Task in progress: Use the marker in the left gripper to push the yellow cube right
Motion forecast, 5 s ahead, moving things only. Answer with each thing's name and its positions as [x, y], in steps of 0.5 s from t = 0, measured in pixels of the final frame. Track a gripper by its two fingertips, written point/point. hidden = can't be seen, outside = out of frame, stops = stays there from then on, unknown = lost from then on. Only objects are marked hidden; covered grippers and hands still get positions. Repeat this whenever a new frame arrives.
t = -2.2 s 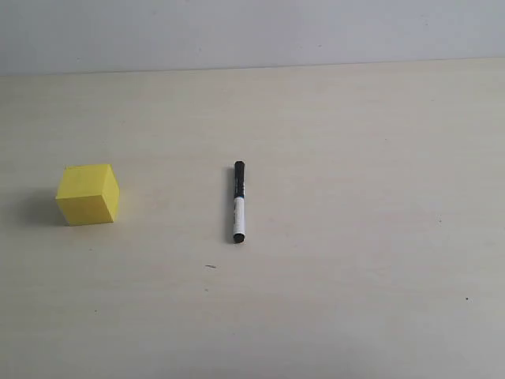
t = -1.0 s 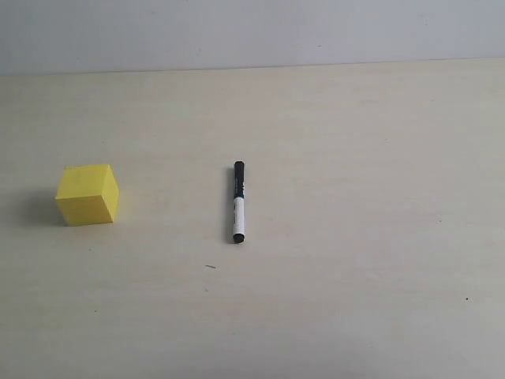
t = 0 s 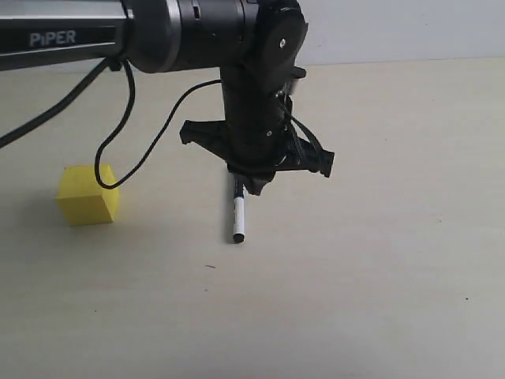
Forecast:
black and white marker: [239, 201] [239, 201] [239, 201] hidden hidden hidden hidden hidden [3, 198] [52, 188] [61, 187]
yellow cube: [88, 194] [88, 194] [88, 194] [88, 194] [88, 194] [88, 194] [88, 194] [88, 194] [92, 194] [140, 187] [144, 186]
robot's left gripper: [255, 189]/[257, 189] [224, 201]/[256, 206] [230, 211]/[260, 215] [239, 208]/[253, 211] [153, 122]/[171, 130] outside outside outside outside [39, 183]/[33, 196] [49, 184]/[44, 197]

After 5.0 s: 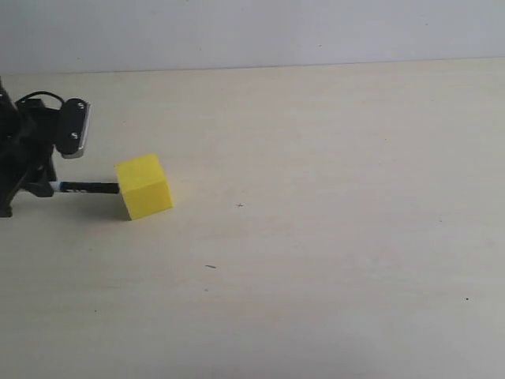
black and white marker: [61, 187] [118, 174] [154, 167] [152, 161] [167, 167] [168, 174] [169, 181] [177, 188] [228, 184] [251, 176] [267, 176]
yellow cube: [144, 186] [195, 177] [230, 174] [239, 174] [256, 177] [256, 177] [256, 177] [260, 177] [299, 172] [325, 172] [340, 172]
robot's left gripper: [49, 184]/[44, 197] [71, 165]/[69, 178] [142, 166]/[139, 178] [143, 160]/[141, 172] [158, 165]/[156, 178] [147, 185]/[145, 198] [144, 198]/[143, 210] [161, 190]/[160, 201] [188, 182]/[188, 194] [228, 173]/[229, 184] [224, 174]/[226, 186]

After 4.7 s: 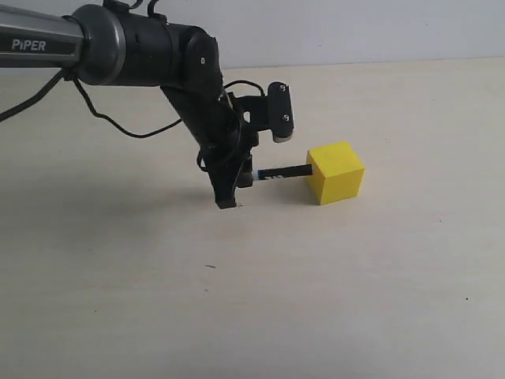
black and white marker: [261, 174] [271, 176] [280, 178] [287, 177] [283, 168] [289, 176] [309, 187] [322, 174] [302, 165] [278, 146] [248, 158]
yellow cube: [335, 172] [344, 171] [352, 170] [360, 170] [365, 170] [380, 172] [391, 173] [395, 172] stops
robot's left gripper: [246, 176]/[246, 189] [247, 174]/[250, 185] [233, 176]/[235, 188] [273, 178]/[275, 190] [283, 171]/[286, 182] [281, 180]/[284, 192] [286, 185]/[288, 198] [306, 175]/[310, 187] [292, 178]/[297, 189] [254, 153]/[264, 162] [222, 178]/[235, 186]

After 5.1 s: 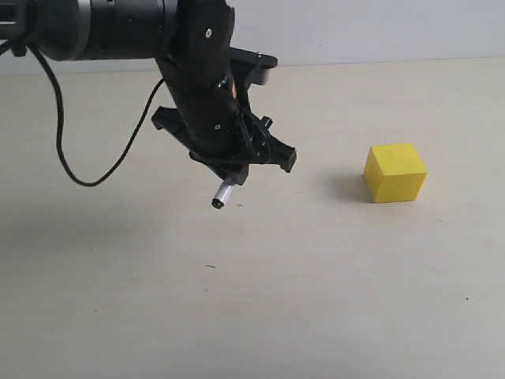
black and white marker: [242, 163] [238, 193] [240, 203] [239, 205] stops
robot's left gripper: [228, 176]/[242, 181] [234, 207]/[249, 205] [236, 220]/[250, 218] [240, 218]/[254, 216] [237, 219]/[251, 217] [234, 222]/[248, 220] [224, 225]/[255, 221] [229, 188]/[260, 187] [219, 174]/[220, 174] [179, 137]/[179, 138] [165, 123]/[165, 124]

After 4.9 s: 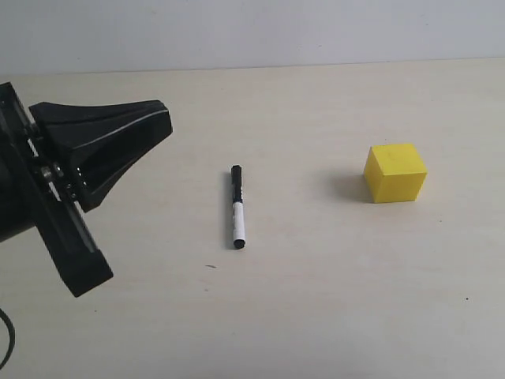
robot's left gripper: [170, 127]/[171, 128] outside outside outside outside outside outside stops

